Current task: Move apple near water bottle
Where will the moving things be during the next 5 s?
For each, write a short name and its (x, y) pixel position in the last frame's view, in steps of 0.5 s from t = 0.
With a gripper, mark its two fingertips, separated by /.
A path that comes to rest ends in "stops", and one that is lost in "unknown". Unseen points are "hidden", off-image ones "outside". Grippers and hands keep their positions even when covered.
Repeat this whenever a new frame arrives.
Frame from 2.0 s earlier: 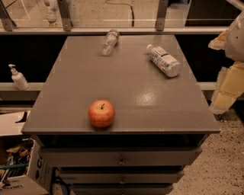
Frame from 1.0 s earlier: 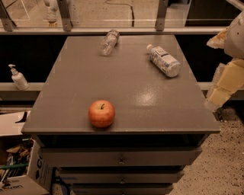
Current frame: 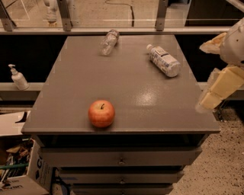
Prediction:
red apple: (101, 113) (101, 113) (101, 113) (101, 113) (101, 113) (101, 113) (101, 113) (101, 113) (101, 112) (100, 111) (110, 102)
robot gripper: (200, 110)/(201, 48) (170, 120)/(171, 58) (143, 133)/(143, 71) (139, 133)/(141, 72) (129, 132)/(135, 74) (115, 130)/(124, 76) (103, 129)/(113, 77) (97, 131)/(106, 81) (94, 128)/(102, 88) (91, 125)/(97, 95) (100, 115)/(108, 89)

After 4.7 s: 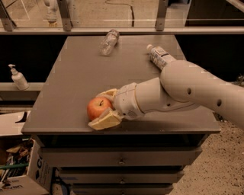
red apple: (100, 110) (115, 98) (121, 87) (123, 77) (125, 67) (125, 59) (125, 51) (124, 46) (121, 44) (119, 46) (119, 47)
robot gripper: (90, 125)/(96, 97) (104, 110)/(113, 86) (110, 98)/(121, 76) (112, 87)/(123, 66) (114, 75)/(126, 57) (115, 67)/(127, 50) (116, 59)/(128, 43) (114, 53)/(126, 38) (112, 51)/(124, 37) (111, 52)/(122, 38) (111, 53)/(121, 40)

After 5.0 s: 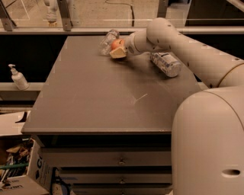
robot gripper: (111, 53)/(121, 40) (111, 53)/(122, 40) (111, 53)/(122, 40) (111, 54)/(122, 40) (109, 58)/(125, 38) (109, 61)/(130, 34) (113, 58)/(136, 31) (116, 56)/(140, 28) (116, 60)/(139, 31) (116, 66)/(137, 36) (115, 71)/(134, 40)

